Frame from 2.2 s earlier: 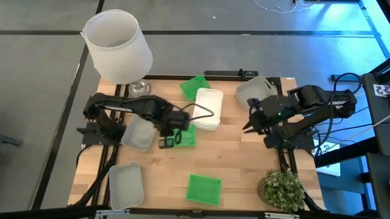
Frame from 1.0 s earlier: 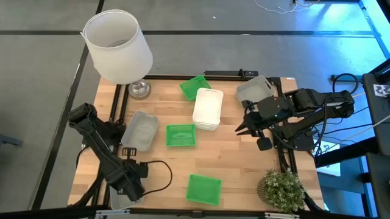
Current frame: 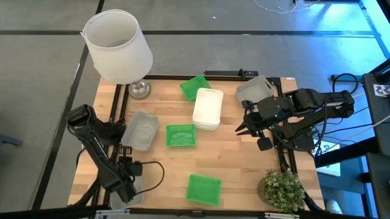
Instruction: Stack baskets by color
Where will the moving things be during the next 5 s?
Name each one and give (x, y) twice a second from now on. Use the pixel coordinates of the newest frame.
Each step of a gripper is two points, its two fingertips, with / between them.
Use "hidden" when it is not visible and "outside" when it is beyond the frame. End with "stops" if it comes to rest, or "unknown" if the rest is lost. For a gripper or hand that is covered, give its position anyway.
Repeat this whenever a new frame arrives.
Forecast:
gray plastic basket: (126, 186) (123, 184) (118, 183) (122, 184) (130, 180) (129, 165) (143, 140) (139, 133) (134, 130) (133, 137) (135, 141)
gray plastic basket: (140, 131) (140, 131) (140, 131) (140, 131) (140, 131) (141, 131) (141, 131) (139, 132) (137, 133) (136, 139) (137, 143)
robot's left gripper: (128, 158)/(128, 161) (131, 160)/(131, 163) (132, 160)/(132, 160) (133, 161)/(133, 161) (134, 157)/(134, 157) (135, 144)/(135, 144) (148, 121)/(148, 121) (149, 106)/(149, 106) (142, 113)/(142, 113) (143, 120)/(143, 120) (145, 122)/(145, 122)

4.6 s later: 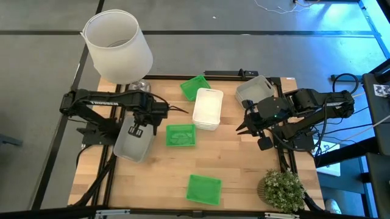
gray plastic basket: (134, 139) (135, 142) (137, 143) (139, 144) (140, 145) (140, 145) (139, 146) (137, 147) stops
gray plastic basket: (136, 141) (137, 144) (138, 145) (140, 146) (141, 147) (141, 147) (140, 148) stops
robot's left gripper: (145, 121)/(145, 121) (145, 123)/(145, 123) (145, 124)/(145, 124) (144, 122)/(144, 124) (144, 124)/(144, 125) (147, 124)/(147, 126) (142, 126)/(142, 126) (141, 128)/(141, 128) (140, 129)/(140, 129) (140, 131)/(140, 131) (142, 129)/(142, 131)

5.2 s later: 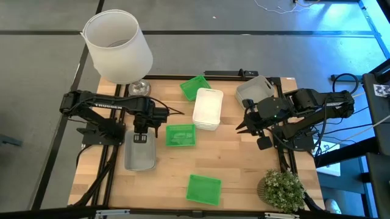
gray plastic basket: (256, 93) (256, 93) (256, 93) (256, 93) (256, 93) (256, 93) (256, 93) (256, 93) (256, 92) (247, 87) (232, 84)
robot's left gripper: (142, 129)/(142, 131) (148, 122)/(148, 125) (158, 110)/(159, 113) (158, 106)/(159, 109) (158, 106)/(159, 109) (158, 106)/(158, 109) (158, 106)/(158, 109) (158, 106)/(158, 109) (158, 106)/(158, 109) (158, 104)/(158, 107) (158, 102)/(158, 105)
robot's right gripper: (237, 133)/(236, 130) (236, 115)/(237, 112) (247, 108)/(249, 107) (243, 103)/(245, 102) (244, 103)/(246, 103) (242, 100)/(246, 98) (242, 103)/(246, 101) (241, 103)/(245, 102) (245, 102)/(245, 101) (245, 98)/(245, 98) (231, 105)/(231, 105)

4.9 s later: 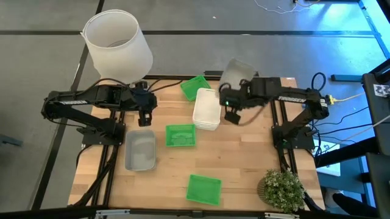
gray plastic basket: (235, 81) (207, 107) (212, 115) (208, 121) (208, 121) (208, 121) (208, 123) (207, 122) (206, 124) (198, 125) (184, 128)
robot's left gripper: (158, 102)/(158, 105) (164, 104)/(163, 107) (177, 122)/(175, 124) (192, 124)/(190, 126) (194, 123)/(192, 125) (194, 123)/(193, 125) (195, 125)/(193, 127) (194, 127)/(193, 129) (193, 129)/(193, 129) (189, 132)/(189, 132) (176, 134)/(176, 134)
robot's right gripper: (233, 102)/(233, 102) (217, 127)/(217, 127) (225, 136)/(225, 136) (222, 140)/(222, 140) (222, 140)/(222, 140) (222, 139)/(222, 139) (222, 140)/(222, 140) (221, 137)/(221, 137) (221, 139)/(221, 138) (219, 143)/(217, 138) (214, 143)/(212, 136)

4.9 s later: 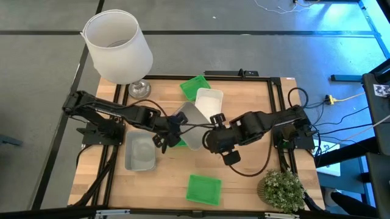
gray plastic basket: (191, 126) (166, 135) (141, 144) (135, 155) (138, 158) (143, 155) stops
robot's left gripper: (182, 133)/(182, 133) (153, 142)/(153, 142) (127, 150)/(127, 150) (120, 156)/(120, 156) (124, 158)/(123, 158) (131, 149)/(129, 150) (140, 129)/(140, 131) (140, 123)/(140, 125) stops
robot's right gripper: (215, 144)/(213, 138) (213, 141)/(211, 134) (208, 142)/(207, 135) (206, 142)/(204, 135) (206, 142)/(205, 135) (206, 142)/(205, 135) (201, 140)/(201, 134) (192, 148)/(191, 142) (188, 148)/(188, 143) (192, 148)/(192, 143) (193, 147)/(193, 142)

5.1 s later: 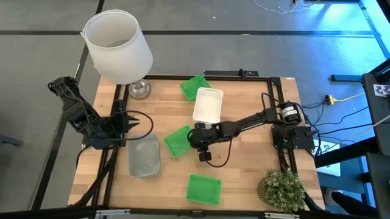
stack of white baskets: (208, 108) (208, 108) (208, 108) (208, 108) (208, 108) (212, 106) (216, 104) (220, 102) (224, 101) stops
robot's right gripper: (193, 147)/(193, 143) (191, 150)/(191, 149) (185, 149)/(184, 149) (184, 151)/(184, 147) (178, 125)/(180, 121) (190, 118)/(190, 117) (198, 116)/(198, 116) (195, 107)/(195, 107) (207, 103)/(207, 103) (195, 111)/(195, 109) (195, 101)/(195, 95)

